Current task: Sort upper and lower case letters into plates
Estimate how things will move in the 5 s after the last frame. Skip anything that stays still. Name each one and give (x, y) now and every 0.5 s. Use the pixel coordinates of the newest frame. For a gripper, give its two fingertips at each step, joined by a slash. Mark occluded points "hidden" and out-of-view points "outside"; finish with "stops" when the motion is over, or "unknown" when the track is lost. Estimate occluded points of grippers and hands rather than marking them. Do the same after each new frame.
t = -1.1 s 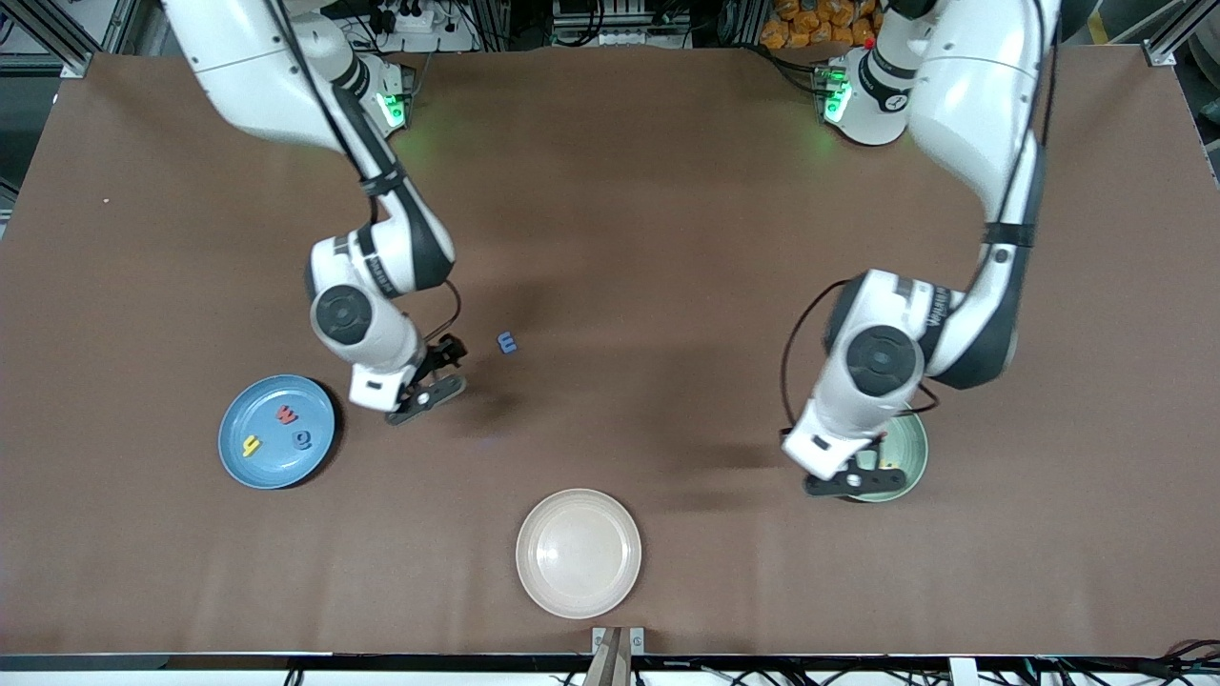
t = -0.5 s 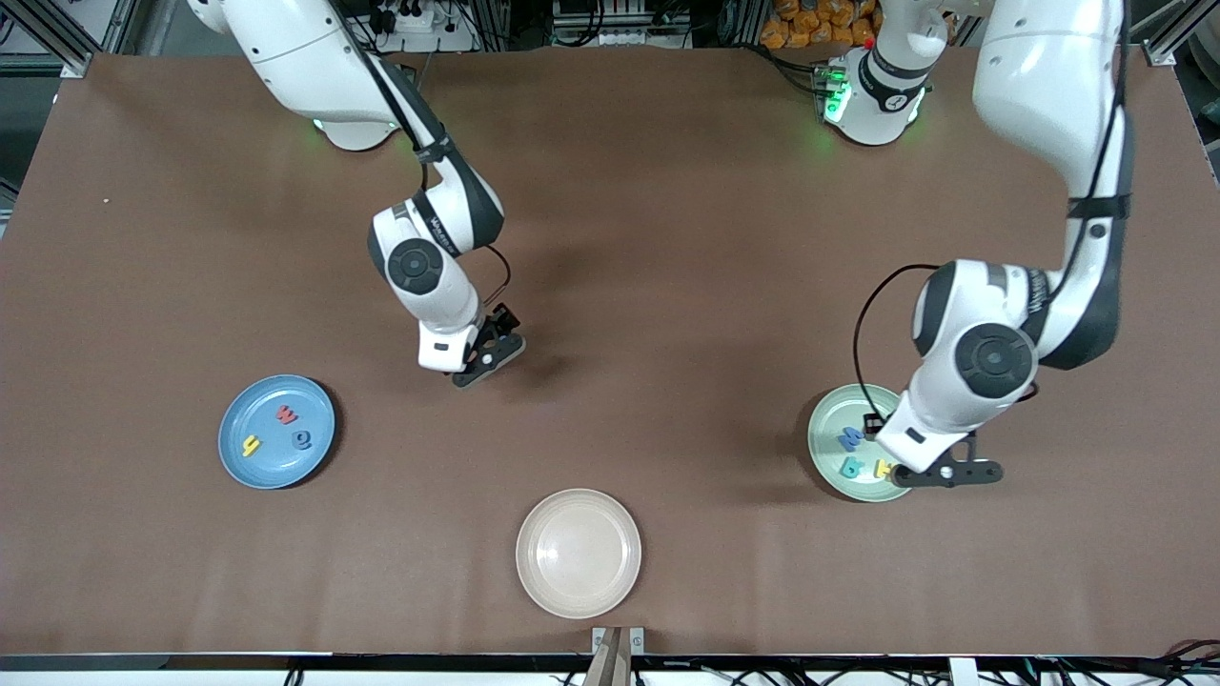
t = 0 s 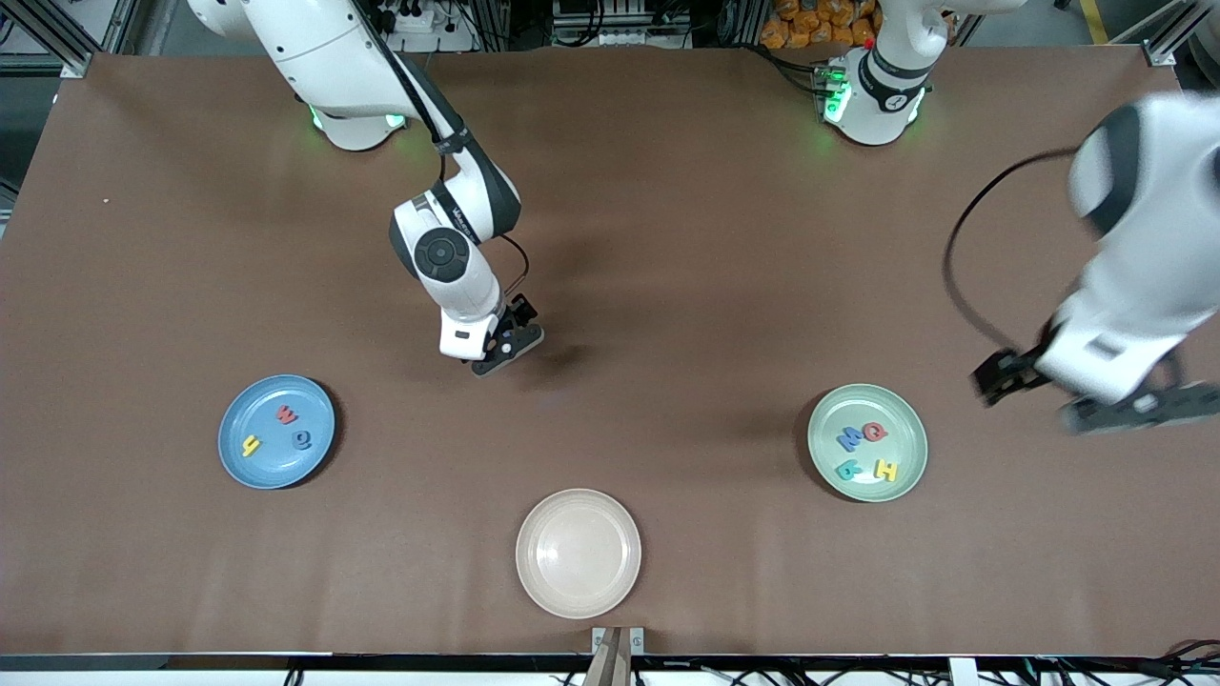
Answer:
robot's left gripper: (986, 403)/(1063, 393) (1101, 315)/(1189, 300) (1092, 298)/(1177, 284) (1086, 297)/(1170, 284) (1067, 289)/(1146, 278) (1059, 289)/(1138, 278) (1057, 289)/(1136, 278) (1053, 279)/(1132, 268) (1051, 267)/(1130, 256) (1038, 263)/(1117, 254) (1014, 263)/(1094, 256)
robot's right gripper: (482, 355)/(523, 328) (486, 357)/(525, 331) (500, 353)/(516, 342) (468, 363)/(481, 356) (307, 413)/(319, 403) (251, 427)/(270, 412) (216, 446)/(264, 411) (218, 405)/(269, 377) (134, 359)/(202, 340) (34, 281)/(119, 272) (11, 244)/(97, 242)

